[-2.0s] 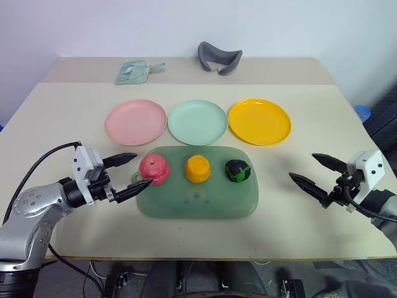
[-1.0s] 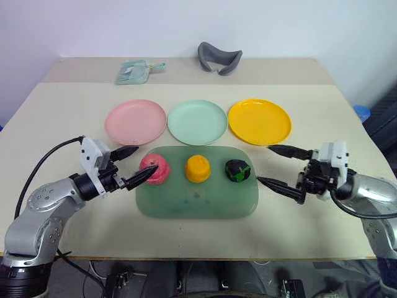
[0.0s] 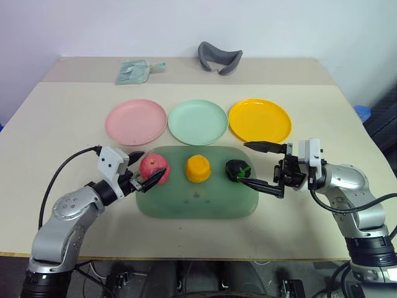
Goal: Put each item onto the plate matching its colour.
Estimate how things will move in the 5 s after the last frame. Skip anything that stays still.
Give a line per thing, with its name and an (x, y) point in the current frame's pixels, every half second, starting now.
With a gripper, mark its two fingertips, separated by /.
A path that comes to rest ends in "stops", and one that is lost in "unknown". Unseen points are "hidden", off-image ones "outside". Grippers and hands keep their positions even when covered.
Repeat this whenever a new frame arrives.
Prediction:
pink clay cake: (154, 169) (152, 166) (144, 145) (136, 121) (135, 118) (135, 118) (136, 118) (136, 118) (136, 118) (136, 118) (133, 119)
left gripper: (145, 152)/(166, 168) (141, 155)/(164, 168) (133, 139)/(156, 145) (126, 117)/(149, 117) (129, 117)/(152, 119) (139, 122)/(162, 129) (150, 127)/(172, 139) (159, 133)/(178, 148) (174, 146)/(189, 167) (182, 148)/(194, 172) (170, 151)/(181, 175)
right gripper: (243, 144)/(236, 178) (243, 144)/(236, 178) (239, 135)/(228, 165) (230, 122)/(215, 147) (229, 123)/(213, 146) (231, 128)/(215, 152) (233, 133)/(217, 157) (234, 135)/(218, 159) (239, 139)/(222, 164) (257, 154)/(239, 178) (253, 143)/(234, 166)

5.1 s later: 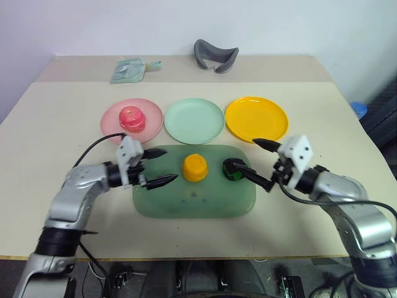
yellow clay cake: (195, 168) (199, 168) (197, 168) (193, 148) (228, 117) (250, 109) stops
black and green clay ball: (235, 169) hidden hidden (240, 168) (238, 167) (238, 167) (240, 167) (240, 168) (235, 161) (214, 140) (202, 126)
left gripper: (167, 151)/(179, 175) (141, 171)/(148, 199) (145, 172)/(154, 201) (146, 172)/(157, 201) (149, 168)/(162, 195) (151, 165)/(166, 191) (153, 161)/(167, 187) (153, 160)/(166, 185) (150, 162)/(164, 187) (143, 160)/(161, 182) (133, 153)/(155, 171)
right gripper: (252, 140)/(233, 163) (208, 149)/(197, 172) (204, 158)/(194, 180) (201, 143)/(190, 161) (236, 113)/(220, 127) (263, 103)/(245, 113) (259, 130)/(243, 144) (249, 154)/(234, 172) (237, 152)/(224, 167) (214, 132)/(202, 141) (216, 106)/(199, 119)

